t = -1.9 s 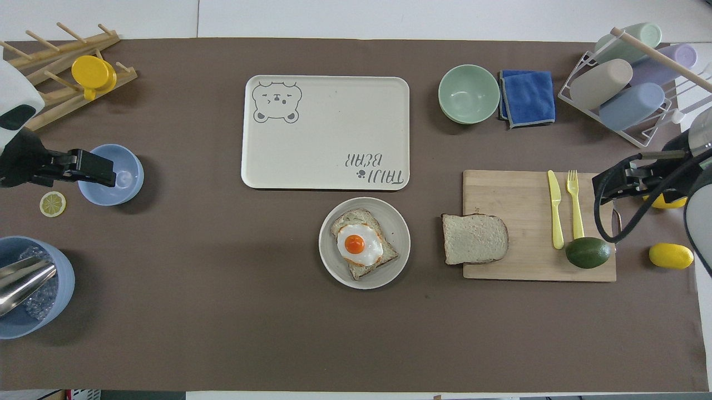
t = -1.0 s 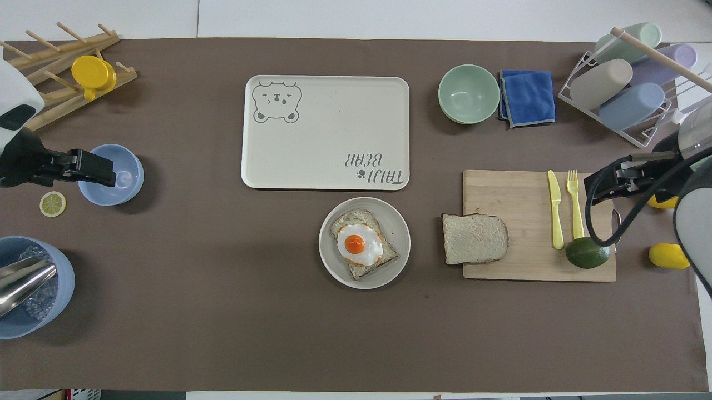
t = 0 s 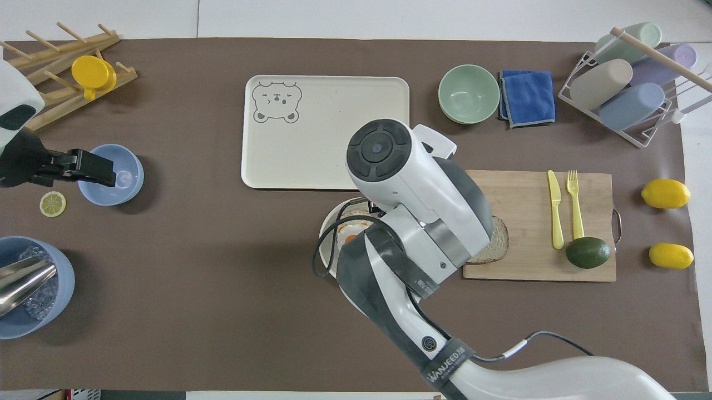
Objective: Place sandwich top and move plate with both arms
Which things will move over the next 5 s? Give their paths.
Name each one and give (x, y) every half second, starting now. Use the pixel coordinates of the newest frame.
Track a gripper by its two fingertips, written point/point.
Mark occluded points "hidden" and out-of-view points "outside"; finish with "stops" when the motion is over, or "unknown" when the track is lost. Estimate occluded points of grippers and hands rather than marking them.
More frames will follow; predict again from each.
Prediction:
plain bread slice: (475, 239) (475, 239) (475, 239) (475, 239) (475, 239) (474, 238) (464, 232) hidden (370, 242) stops
robot's right gripper: (441, 202)/(395, 211) (449, 202)/(407, 208) (467, 220)/(427, 225) (473, 232)/(436, 237) (475, 240)/(443, 244) (473, 243)/(450, 247) (447, 238)/(441, 239) (391, 244)/(386, 245) (365, 253)/(360, 254) (356, 250)/(330, 256) (437, 225)/(386, 229)

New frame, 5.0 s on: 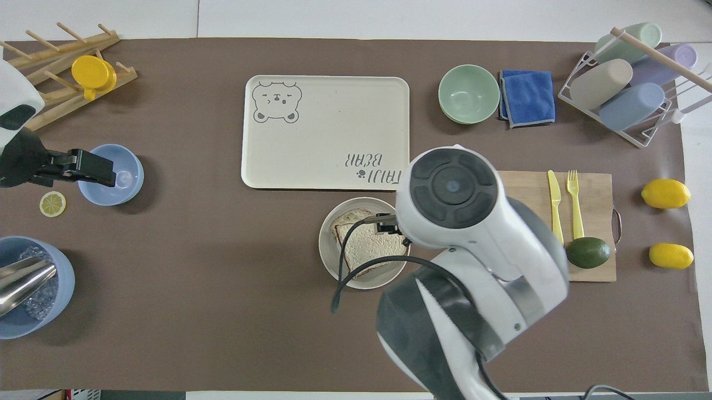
robot's left gripper: (109, 178)/(49, 179) (111, 178)/(51, 179) (112, 178)/(52, 179) (123, 184)/(65, 183) (187, 191)/(135, 189) (250, 204)/(204, 204) (306, 223)/(267, 224) (324, 237)/(287, 239) (334, 245)/(303, 247) (336, 246)/(312, 248) (331, 245)/(315, 247)
robot's right gripper: (450, 223)/(399, 226) (561, 213)/(503, 212) (652, 192)/(590, 193) (661, 190)/(601, 194) (648, 194)/(588, 202) (644, 192)/(584, 201) (664, 191)/(603, 196) (675, 191)/(614, 194) stops

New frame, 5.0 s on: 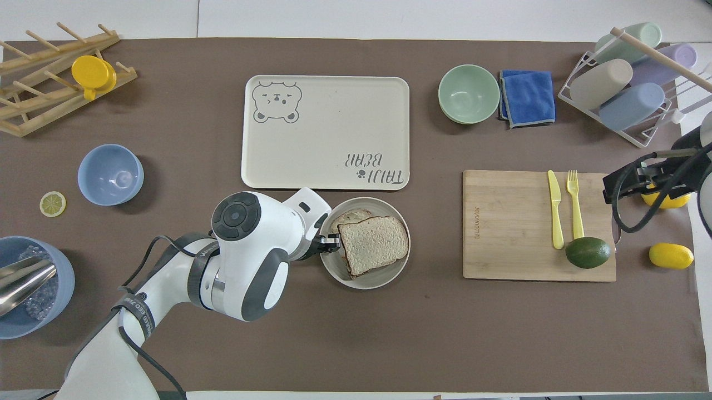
plain bread slice: (373, 244) (371, 244) (354, 231) (336, 188) (327, 131) (329, 121) stops
round pale plate: (364, 242) (362, 243) (344, 231) (326, 190) (319, 133) (322, 123) (320, 127) stops
toast with fried egg: (363, 242) (363, 243) (345, 231) (327, 191) (319, 136) (322, 125) stops
robot's left gripper: (330, 245)/(316, 247) (323, 244)/(322, 245) (300, 231)/(299, 231) (279, 197)/(278, 197) (273, 142)/(272, 142) (277, 128)/(276, 128) (278, 132)/(276, 132) (274, 123)/(252, 129) (190, 90)/(148, 102) (156, 98)/(106, 107) (96, 151)/(38, 159)

